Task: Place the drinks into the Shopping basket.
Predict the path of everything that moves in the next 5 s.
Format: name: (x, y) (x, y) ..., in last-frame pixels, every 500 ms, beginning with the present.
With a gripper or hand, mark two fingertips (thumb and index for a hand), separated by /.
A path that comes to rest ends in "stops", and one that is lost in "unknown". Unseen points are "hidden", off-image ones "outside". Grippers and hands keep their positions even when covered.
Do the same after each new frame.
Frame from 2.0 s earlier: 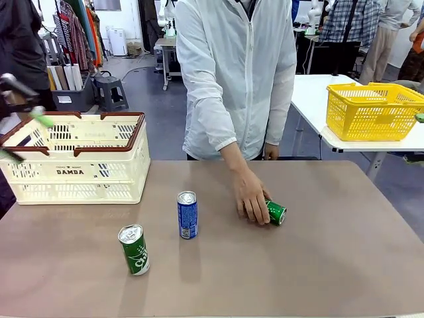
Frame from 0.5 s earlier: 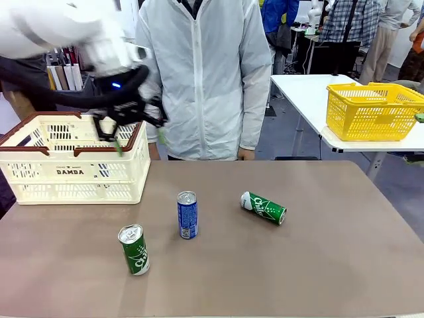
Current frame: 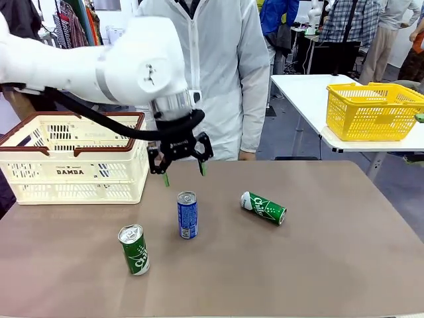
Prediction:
blue drink can: (187, 215) (187, 215) (187, 215) (187, 215) (188, 216) (171, 191) (103, 115) (44, 103) (54, 105) (61, 123) (67, 140)
hand on the left: (159, 166)/(155, 173) outside outside outside outside (201, 166)/(197, 174) (198, 166)/(193, 174) (195, 166)/(190, 174) stops
hand on the right: (239, 167)/(244, 175) (246, 163)/(250, 171) (253, 166)/(257, 174) outside outside outside outside outside outside outside outside
robot's left gripper: (202, 173)/(169, 182) (204, 190)/(172, 197) (200, 203)/(168, 208) (202, 209)/(172, 213) (198, 211)/(179, 214) (192, 202)/(172, 205) (112, 111)/(91, 113) (52, 96)/(30, 99) (63, 99)/(42, 102) (74, 109)/(56, 111) (80, 134)/(64, 137)

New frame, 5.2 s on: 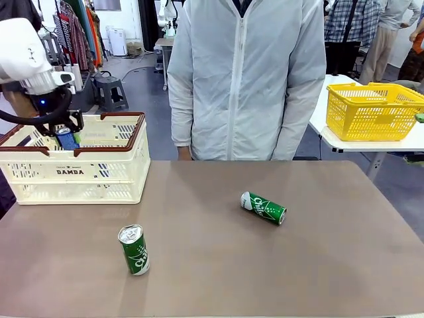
blue drink can: (70, 147) (74, 165) (77, 180) stops
robot's left gripper: (78, 144)/(62, 146) (77, 155)/(60, 157) (79, 147)/(51, 150) (71, 104)/(42, 111) (30, 40)/(21, 71) outside outside outside outside (105, 154)/(70, 169) (137, 210)/(95, 213)

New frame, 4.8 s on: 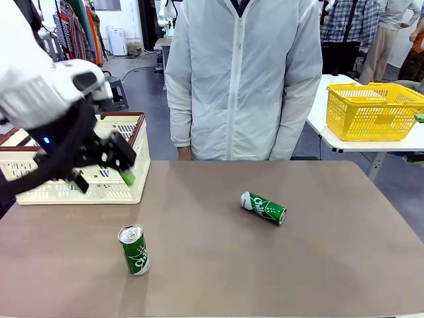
green soda can: (134, 250) (134, 250) (134, 250) (134, 250) (135, 250) (135, 251) (131, 241) (121, 217) (105, 176) (89, 136) (89, 109)
robot's left gripper: (131, 183)/(89, 189) (141, 235)/(101, 238) (144, 235)/(104, 237) (148, 238)/(110, 240) (150, 250)/(113, 252) (150, 249)/(124, 250) (148, 248)/(125, 249) (118, 204)/(93, 208) (79, 166)/(51, 171) (84, 163)/(57, 168) (110, 85)/(90, 91)

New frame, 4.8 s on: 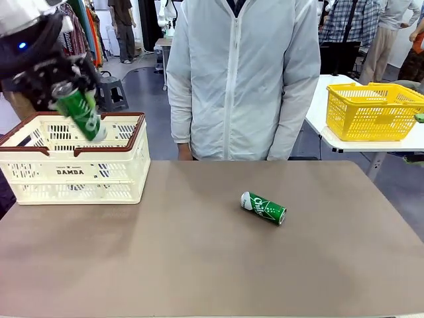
green soda can: (79, 111) (104, 105) (107, 124) (109, 134) (111, 144) (114, 152) (117, 158) stops
robot's left gripper: (96, 104)/(73, 111) (115, 101)/(96, 104) (117, 123)/(99, 125) (122, 130)/(106, 131) (121, 144)/(105, 145) (123, 149)/(105, 150) (123, 137)/(99, 139) (101, 91)/(78, 104) (43, 106)/(43, 135) (39, 116)/(41, 145) (40, 113)/(42, 142)

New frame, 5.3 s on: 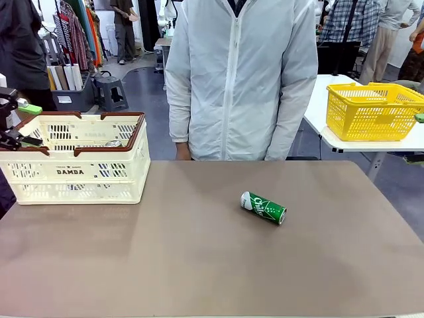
robot's left gripper: (40, 114)/(42, 143) (41, 107)/(40, 134) (163, 90)/(137, 103) (238, 173)/(208, 169) (245, 224)/(216, 212) (248, 220)/(218, 209) (272, 210)/(238, 207) (275, 190)/(245, 191) (279, 191)/(248, 192) (266, 189)/(244, 177) (254, 205)/(253, 187)

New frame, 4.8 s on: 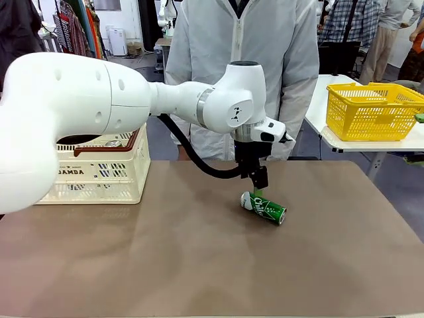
green soda can: (263, 208) (263, 208) (263, 208) (262, 210) (260, 212) (259, 212) (259, 203) (257, 173) (227, 159) (174, 183) (155, 189)
robot's left gripper: (258, 196)/(247, 179) (250, 208)/(262, 193) (259, 214)/(270, 198) (260, 222)/(268, 206) (256, 223)/(264, 208) (255, 222)/(262, 212) (255, 219)/(260, 210) (267, 179)/(259, 172) (238, 165)/(220, 163) (181, 182)/(160, 186) (171, 191)/(151, 195)

